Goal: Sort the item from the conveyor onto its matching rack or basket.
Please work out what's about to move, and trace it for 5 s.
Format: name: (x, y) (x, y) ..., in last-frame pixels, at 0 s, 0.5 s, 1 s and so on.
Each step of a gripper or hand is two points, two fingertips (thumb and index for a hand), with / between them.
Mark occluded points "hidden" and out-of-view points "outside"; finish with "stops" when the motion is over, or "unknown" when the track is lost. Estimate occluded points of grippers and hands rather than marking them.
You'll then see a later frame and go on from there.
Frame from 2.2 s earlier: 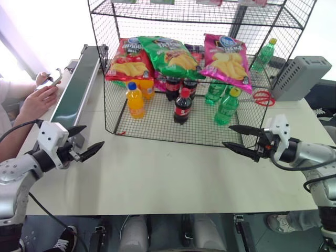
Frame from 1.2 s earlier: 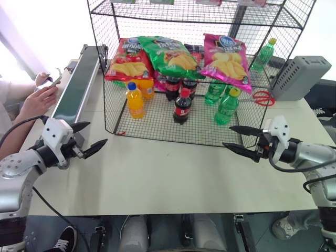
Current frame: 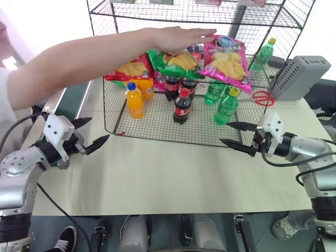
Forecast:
pink chip bag: (226, 62) (203, 63) (95, 61) (51, 35) (80, 12) (92, 57) (80, 69) (73, 82) (65, 96) (56, 114) (49, 130)
smartphone: hidden hidden hidden hidden (48, 85) (48, 86) (47, 85) (43, 85) (37, 83) stops
left gripper: (92, 118)/(110, 134) (96, 119)/(113, 135) (97, 120)/(114, 137) (97, 122)/(113, 139) (97, 124)/(113, 141) (91, 126)/(108, 143) (63, 130)/(86, 147) (31, 149)/(50, 171) (18, 144)/(37, 165) (22, 143)/(40, 164) (26, 146)/(40, 161)
right gripper: (226, 124)/(219, 139) (226, 123)/(219, 139) (224, 123)/(217, 139) (221, 124)/(215, 140) (219, 125)/(212, 140) (213, 126)/(207, 143) (191, 130)/(185, 154) (177, 135)/(173, 159) (173, 137)/(170, 162) stops
hand on the left: outside outside outside outside (48, 75)/(60, 81) outside (48, 75)/(59, 83) (41, 77)/(53, 80) (34, 78)/(47, 78) (38, 81)/(47, 78) (38, 78)/(49, 78)
hand on the right: (182, 28)/(216, 30) (187, 40)/(208, 39) (88, 30)/(99, 25) (40, 15)/(46, 8) (71, 20)/(73, 12) (86, 73)/(89, 64) (22, 123)/(33, 124) (21, 130)/(30, 129) (29, 102)/(37, 110) (25, 102)/(33, 109) (26, 102)/(34, 109)

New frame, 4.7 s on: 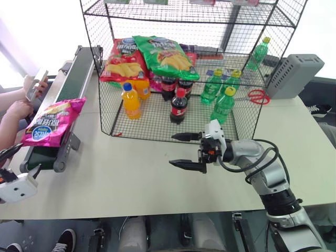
pink chip bag: (53, 123) (46, 136) (44, 143) (71, 143) (119, 143) (128, 138) (132, 136) (137, 131) (142, 130) (155, 123) (182, 107)
smartphone: (37, 85) (39, 83) (45, 80) (45, 82) stops
left gripper: (24, 143)/(41, 164) (29, 148)/(39, 158) (33, 149)/(38, 151) (62, 142)/(67, 143) (107, 137)/(111, 138) (123, 133)/(127, 134) (122, 128)/(126, 129) (121, 118)/(125, 119) (123, 117)/(128, 119) (122, 114)/(130, 119) (124, 112)/(132, 121)
right gripper: (171, 137)/(169, 162) (172, 136)/(169, 160) (174, 134)/(170, 159) (181, 132)/(180, 152) (177, 145)/(183, 165) (161, 142)/(162, 162) (167, 136)/(168, 153) (173, 144)/(174, 161) (166, 147)/(166, 154) (172, 142)/(172, 145) (198, 121)/(197, 125)
hand on the left: (38, 81)/(48, 78) (37, 76)/(50, 78) (41, 71)/(56, 76) (43, 75)/(57, 80) (44, 77)/(56, 81) stops
hand on the right: (25, 102)/(33, 109) (26, 102)/(34, 109) (27, 101)/(35, 109) (27, 101)/(35, 109) (26, 101)/(34, 108) (17, 136)/(25, 134) (16, 140)/(24, 137) (16, 140)/(24, 137) stops

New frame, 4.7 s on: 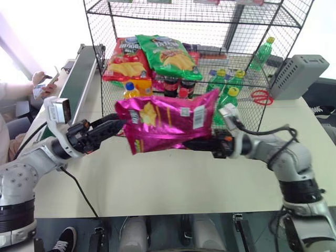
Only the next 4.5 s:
pink chip bag: (166, 121) (189, 99) (213, 77) (231, 59) (229, 59) (228, 64) (225, 59) (223, 55) (227, 58) (230, 62)
left gripper: (120, 114)/(127, 121) (126, 110)/(135, 121) (133, 107)/(143, 121) (138, 104)/(149, 121) (136, 104)/(149, 121) (135, 106)/(148, 123) (136, 107)/(148, 124) (134, 108)/(146, 124) (126, 108)/(141, 124) (119, 108)/(135, 123)
right gripper: (182, 140)/(182, 143) (206, 111)/(205, 116) (230, 82)/(228, 89) (253, 57)/(247, 67) (273, 43)/(246, 68) (259, 54)/(239, 83) (246, 57)/(236, 75) (236, 64)/(233, 71) (231, 80)/(225, 94) (226, 96)/(216, 117)

